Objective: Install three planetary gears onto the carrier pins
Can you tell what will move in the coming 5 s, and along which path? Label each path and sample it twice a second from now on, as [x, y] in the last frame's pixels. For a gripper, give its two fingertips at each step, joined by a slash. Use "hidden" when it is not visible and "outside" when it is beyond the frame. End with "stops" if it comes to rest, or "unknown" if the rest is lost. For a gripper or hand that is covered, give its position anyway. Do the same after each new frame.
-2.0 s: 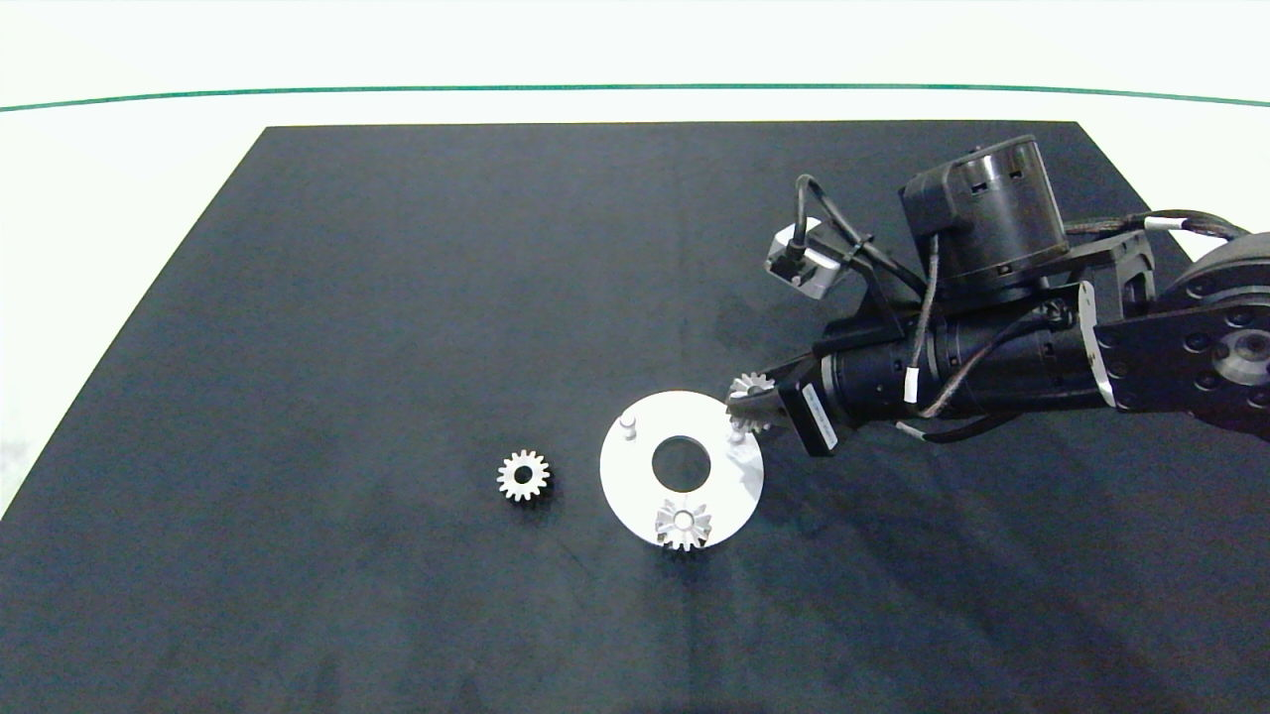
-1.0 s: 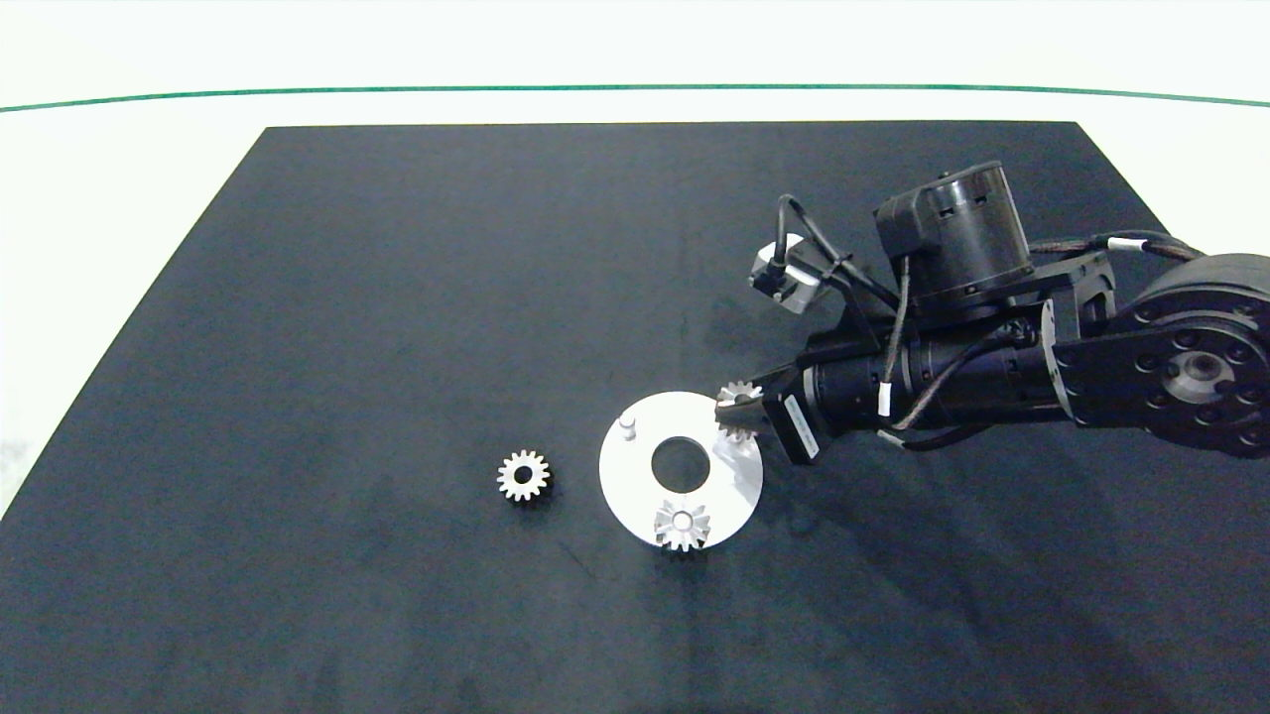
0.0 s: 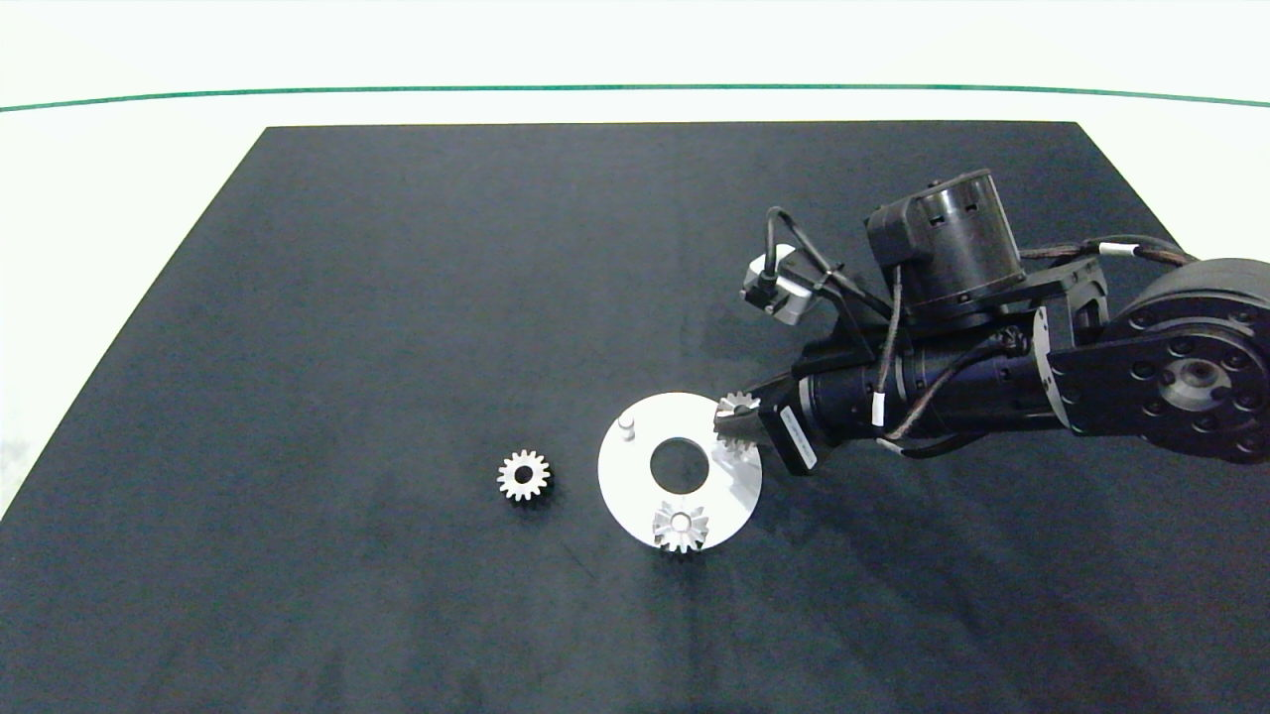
robot's left gripper: outside outside outside outside outside/[28, 697] [128, 468]/[254, 553] [278, 438]/[378, 513] [352, 460]/[444, 542] [404, 451]/[496, 531] [436, 439]/[524, 515] [462, 446]/[549, 519]
robot's right gripper: [703, 439]/[771, 374] [702, 437]/[770, 371] [718, 399]/[790, 335] [903, 368]/[990, 302] [1053, 364]/[1171, 302] [1105, 333]/[1238, 276] [1109, 330]/[1243, 275] [1097, 336]/[1230, 282] [1086, 346]/[1215, 291] [1067, 357]/[1192, 303] [1065, 360]/[1189, 306]

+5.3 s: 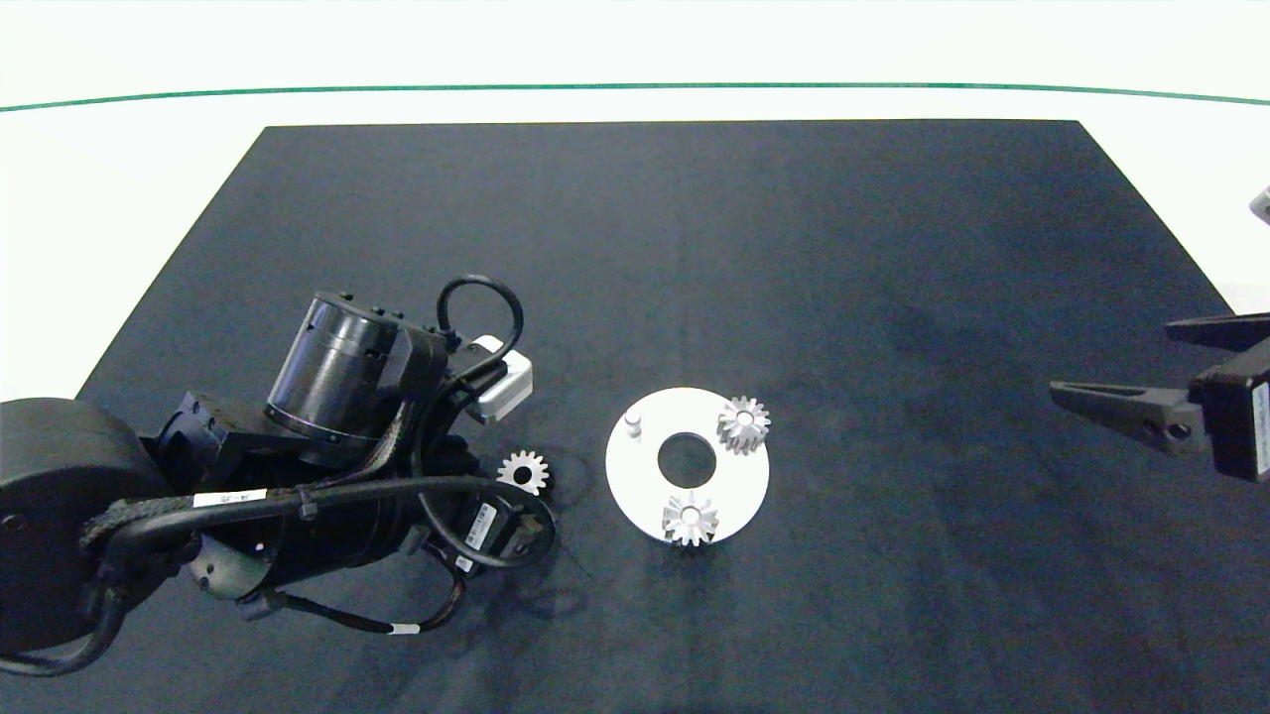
silver gear: [524, 478] [524, 478] [524, 478] [524, 478] [524, 478] [516, 471] [512, 468] [507, 470] [504, 466] [503, 464] [518, 440]
robot's left gripper: [466, 453]/[551, 525] [466, 452]/[551, 523] [484, 451]/[559, 514] [489, 459]/[551, 511] [490, 460]/[539, 501] [495, 464]/[531, 494] [501, 470]/[525, 489] [502, 478]/[514, 488] [505, 478]/[505, 479] [501, 481]/[501, 481] [524, 453]/[524, 453]
robot's right gripper: [1054, 388]/[1173, 329] [1026, 488]/[1119, 406] [1023, 507]/[1111, 418] [1025, 508]/[1113, 419] [1023, 508]/[1111, 419] [1021, 512]/[1108, 423] [1020, 515]/[1105, 425] [1009, 537]/[1090, 440] [1009, 545]/[1087, 446] [1020, 544]/[1099, 442] [1063, 548]/[1140, 436]

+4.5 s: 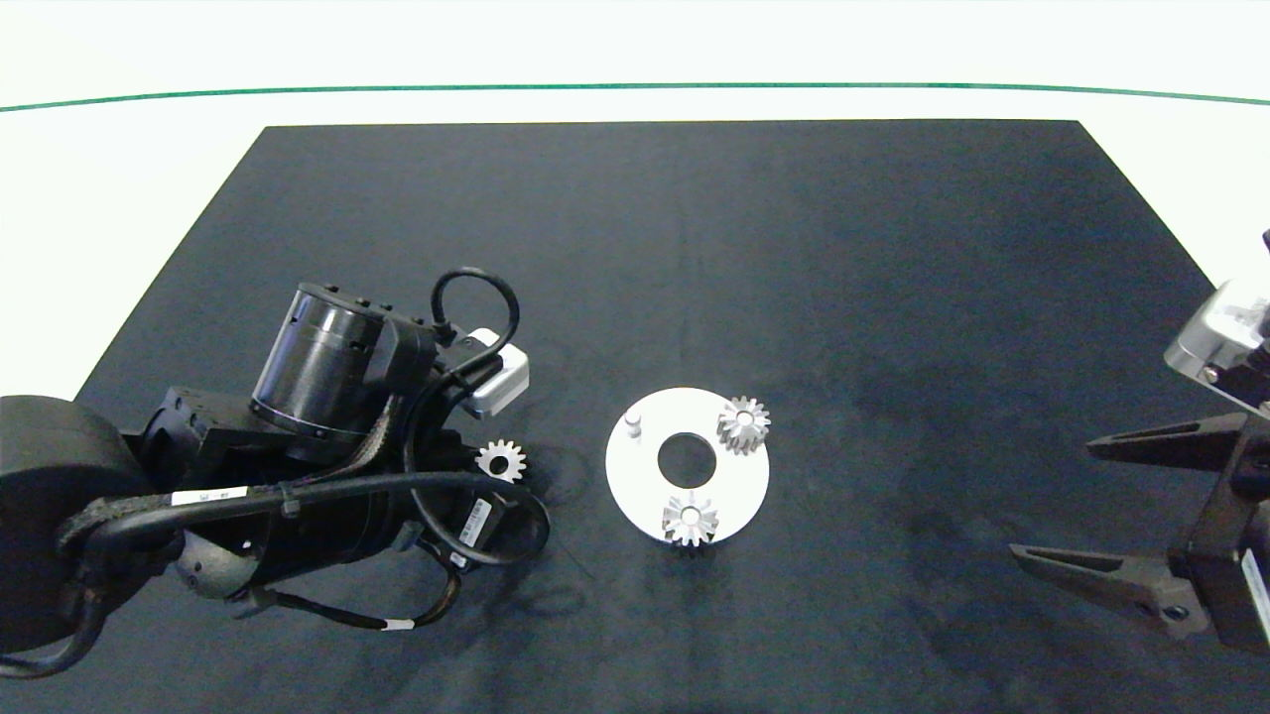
silver gear: [502, 466] [517, 442] [568, 423] [603, 397] [624, 400] [636, 404] stops
robot's left gripper: [503, 481]/[503, 481] [521, 456]/[521, 456] [570, 439]/[570, 439] [600, 410]/[600, 410] [625, 412]/[625, 412] stops
robot's right gripper: [1019, 544]/[1098, 443] [1059, 548]/[1137, 437] [1119, 547]/[1194, 420] [1186, 576]/[1245, 422] [1200, 591]/[1252, 429] [1188, 596]/[1240, 434] [1181, 606]/[1231, 443] [1180, 608]/[1230, 444] [1180, 608]/[1229, 444] [1176, 612]/[1226, 448] [1168, 614]/[1218, 451]

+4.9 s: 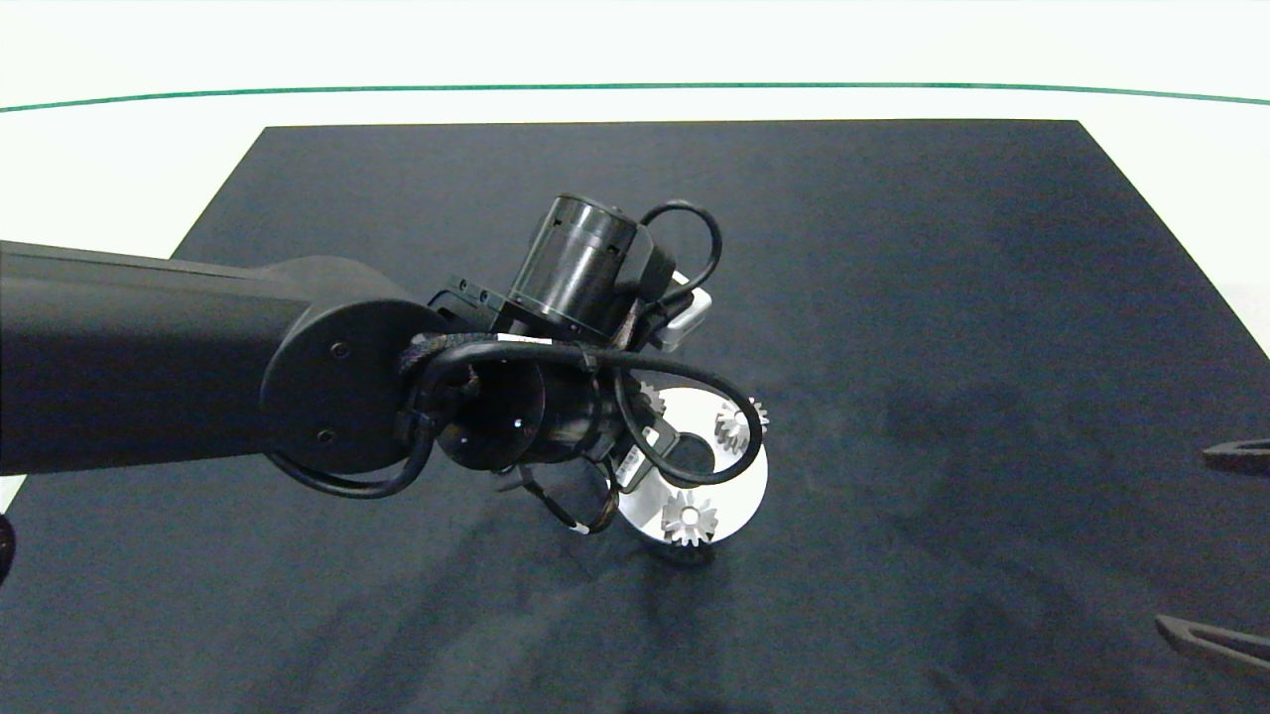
robot's left gripper: [635, 416]/[635, 416] [623, 403]/[623, 403] [619, 402]/[619, 402] [619, 414]/[619, 414] [618, 418]/[618, 418] [623, 418]/[623, 418] [629, 415]/[629, 415] [622, 420]/[622, 420] [581, 386]/[668, 457] [583, 386]/[670, 458] [514, 355]/[604, 432]

